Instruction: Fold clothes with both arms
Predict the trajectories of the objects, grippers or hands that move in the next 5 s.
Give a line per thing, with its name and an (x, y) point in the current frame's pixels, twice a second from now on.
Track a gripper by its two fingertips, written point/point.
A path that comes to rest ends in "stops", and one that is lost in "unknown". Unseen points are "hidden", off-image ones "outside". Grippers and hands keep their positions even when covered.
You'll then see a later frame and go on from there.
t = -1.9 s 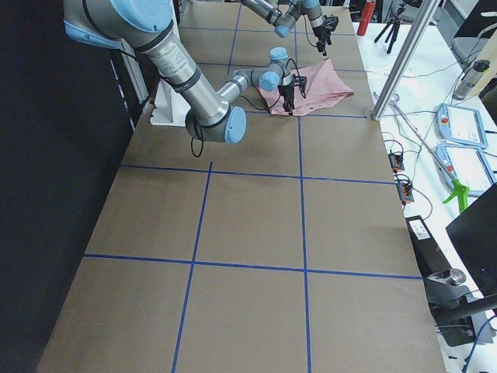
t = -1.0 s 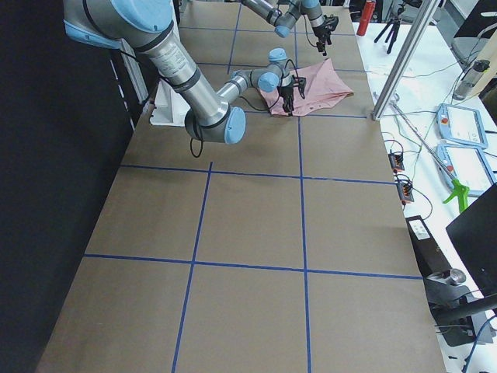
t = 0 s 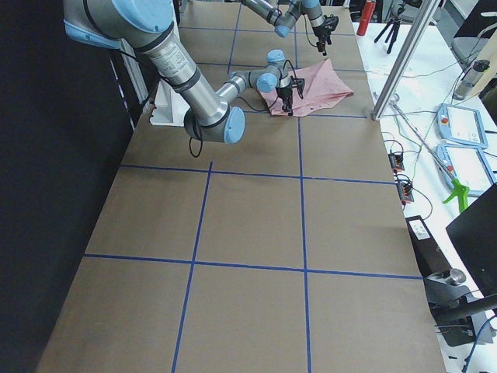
pink shirt: (309, 90) (300, 99) (290, 107) (283, 112) stops
robot's left gripper: (329, 47)/(324, 58) (329, 47)/(324, 57) (329, 47)/(324, 57) (329, 47)/(324, 57) (324, 50)/(319, 58) (296, 55)/(292, 61) (260, 71)/(259, 75) (245, 83)/(246, 85) (236, 87)/(237, 90) stops
robot's right gripper: (291, 115)/(291, 116) (289, 116)/(289, 116) (268, 127)/(268, 127) (246, 129)/(246, 129) (243, 121)/(242, 128) (241, 110)/(239, 124) stops

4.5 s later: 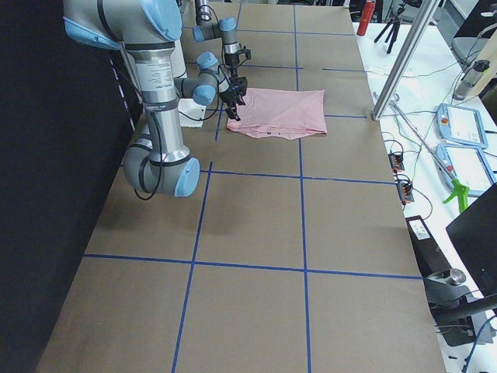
robot's right gripper: (241, 106)/(239, 121) (241, 107)/(239, 121) (241, 106)/(239, 120) (241, 106)/(239, 120) (241, 106)/(239, 120) (239, 106)/(236, 120) (239, 111)/(236, 123) (240, 118)/(237, 127) (241, 122)/(238, 130) stops

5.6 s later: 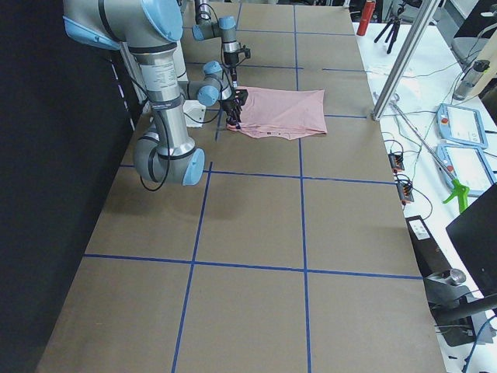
pink shirt: (280, 113) (280, 113) (280, 113) (276, 112) (264, 110) (253, 108) (255, 110) (261, 112) (267, 115) (269, 115) (271, 114)
robot's left gripper: (235, 89)/(235, 89) (235, 89)/(235, 89) (235, 89)/(235, 89) (235, 89)/(235, 89) (228, 74)/(228, 74) (219, 53)/(219, 53) (235, 66)/(235, 66) (264, 75)/(264, 75) (275, 83)/(275, 83) (278, 85)/(278, 85) (295, 73)/(294, 77)
robot's right gripper: (240, 125)/(239, 129) (240, 125)/(238, 131) (240, 126)/(239, 130) (241, 126)/(240, 126) (237, 109)/(237, 109) (228, 95)/(228, 96) (239, 102)/(239, 102) (266, 110)/(266, 110) (280, 118)/(280, 119) (285, 121)/(285, 122) (300, 121)/(300, 129)

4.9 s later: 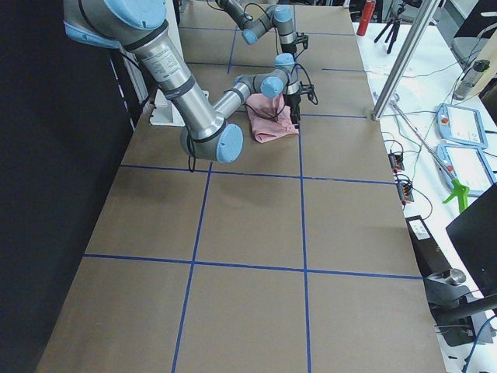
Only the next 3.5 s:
robot's left gripper: (293, 75)/(292, 78) (299, 62)/(296, 70) (296, 37)/(290, 45) (292, 7)/(285, 15) (285, 1)/(280, 9) outside/(274, 3) stops
robot's right gripper: (298, 122)/(297, 128) (305, 119)/(307, 131) (303, 123)/(307, 137) (296, 163)/(303, 179) (281, 197)/(285, 216) (268, 220)/(270, 244) (254, 236)/(254, 263) (251, 238)/(251, 265)

